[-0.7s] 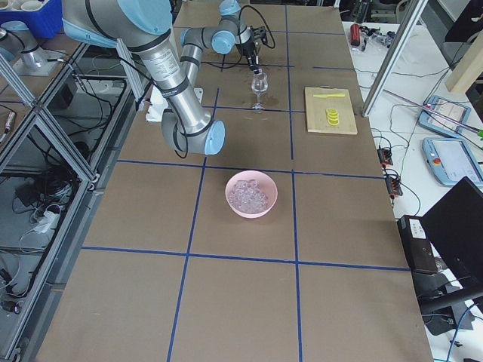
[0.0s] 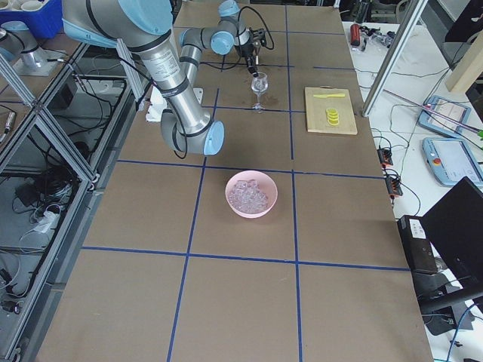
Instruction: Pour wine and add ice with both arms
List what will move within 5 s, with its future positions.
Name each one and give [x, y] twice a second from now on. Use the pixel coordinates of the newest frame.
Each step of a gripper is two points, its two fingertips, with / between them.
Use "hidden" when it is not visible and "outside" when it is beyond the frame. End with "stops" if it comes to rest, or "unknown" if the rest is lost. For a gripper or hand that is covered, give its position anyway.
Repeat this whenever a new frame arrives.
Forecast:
robot's right gripper: [255, 72]/[256, 77] [253, 66]/[255, 78] [263, 70]/[266, 82] [281, 96]/[289, 109] [282, 144]/[294, 159] [261, 202]/[268, 224] [250, 215]/[253, 240] [250, 214]/[253, 239] [246, 227]/[247, 252] stops

